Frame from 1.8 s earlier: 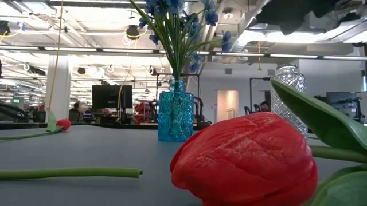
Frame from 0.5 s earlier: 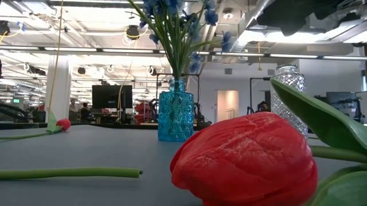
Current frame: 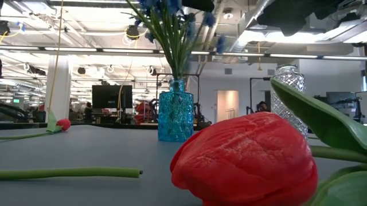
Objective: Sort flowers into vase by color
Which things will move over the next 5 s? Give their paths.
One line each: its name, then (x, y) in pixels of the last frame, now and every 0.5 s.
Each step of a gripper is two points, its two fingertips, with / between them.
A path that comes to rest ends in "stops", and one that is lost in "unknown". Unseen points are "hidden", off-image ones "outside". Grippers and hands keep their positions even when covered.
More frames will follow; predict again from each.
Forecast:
robot's left gripper: (212, 9)/(212, 9) (213, 22)/(213, 22) (210, 28)/(210, 28) (205, 34)/(205, 34) (198, 19)/(200, 15) outside outside (125, 5)/outside (110, 10)/(96, 5) (110, 12)/(95, 7) (101, 41)/(85, 35)
robot's right gripper: (264, 13)/(258, 22) (269, 11)/(262, 20) (272, 9)/(265, 18) (271, 8)/(264, 17) (271, 8)/(264, 17) (259, 25)/(255, 31) (248, 73)/(249, 75) (251, 122)/(252, 122) (243, 131)/(243, 131) (249, 131)/(249, 132) (235, 52)/(235, 52)

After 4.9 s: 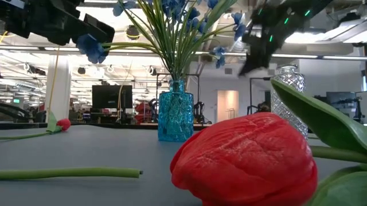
robot's left gripper: (103, 39)/(89, 33) (66, 11)/outside outside outside outside outside outside outside outside outside outside
robot's right gripper: (237, 75)/(237, 75) outside outside outside outside outside outside outside outside outside outside

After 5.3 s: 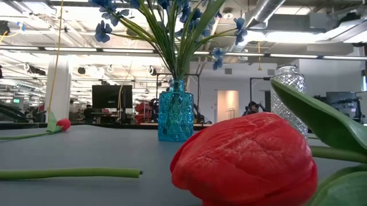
robot's left gripper: outside outside outside outside (164, 18)/(164, 18) (173, 32)/(173, 32) (176, 37)/(176, 37) (166, 38)/(166, 35) (138, 42)/(135, 36) (117, 72)/(115, 69) (120, 68)/(117, 65)
robot's right gripper: outside outside outside outside outside outside outside outside outside outside/(306, 23) outside/(354, 95)

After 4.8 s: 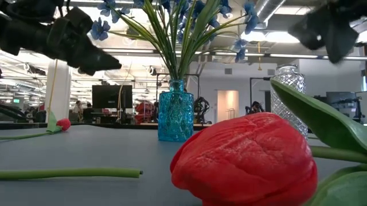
red tulip: (278, 156) (278, 156) hidden hidden hidden (360, 177) hidden hidden hidden (276, 27) (279, 29)
robot's right gripper: outside/(332, 64) outside outside outside/(362, 106) outside outside outside outside outside outside outside

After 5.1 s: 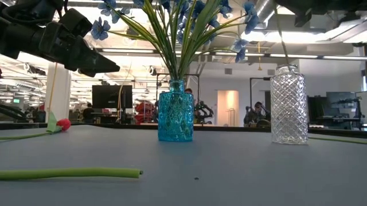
red tulip: (280, 30) (261, 35) stops
red tulip: (339, 140) (339, 140) (339, 140) (339, 140) (339, 140) (339, 140) (339, 140) (339, 140) (353, 141) (348, 101) (325, 34)
robot's right gripper: outside outside/(265, 3) outside outside outside outside/(359, 91) outside outside outside outside outside

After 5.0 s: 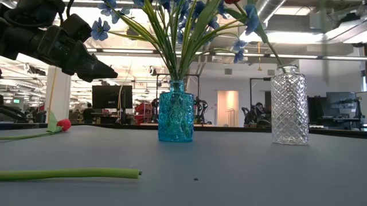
red tulip: (325, 34) (289, 24) (285, 28) (286, 31) (282, 33) (277, 35) (274, 37) stops
red tulip: (45, 130) (45, 130) (45, 130) (45, 130) (45, 130) (45, 130) (45, 130) (45, 130) (45, 130) (49, 131) (85, 122)
robot's left gripper: (116, 75)/(113, 73) (116, 76)/(113, 73) (116, 76)/(113, 73) (116, 76)/(113, 73) (116, 76)/(113, 73) (116, 76)/(113, 74) (115, 79)/(111, 77) (92, 89)/(92, 86) (40, 120)/(45, 118) (38, 140)/(45, 141) (74, 133)/(75, 133)
robot's right gripper: outside outside outside outside (277, 11)/(276, 13) (284, 17)/(282, 22) outside outside outside/(329, 12) outside/(363, 41) outside

